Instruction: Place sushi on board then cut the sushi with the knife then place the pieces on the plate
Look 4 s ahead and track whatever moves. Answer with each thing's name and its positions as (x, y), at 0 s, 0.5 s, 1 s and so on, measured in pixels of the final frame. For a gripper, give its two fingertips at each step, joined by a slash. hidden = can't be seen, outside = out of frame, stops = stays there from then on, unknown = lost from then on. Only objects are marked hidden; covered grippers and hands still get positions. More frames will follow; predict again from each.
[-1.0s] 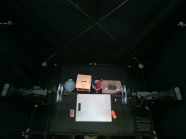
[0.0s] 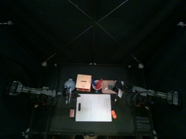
dark green sushi roll: (112, 87) (112, 87) (112, 87) (112, 87) (112, 87) (112, 87) (111, 89) (108, 95) (103, 101)
robot's right gripper: (110, 90)/(110, 90) (111, 90)/(113, 85) (112, 90)/(113, 84) (111, 89)/(112, 84) (111, 90)/(112, 84) (110, 90)/(111, 86) (110, 90)/(112, 86) (107, 96)/(110, 93) (102, 103)/(106, 101)

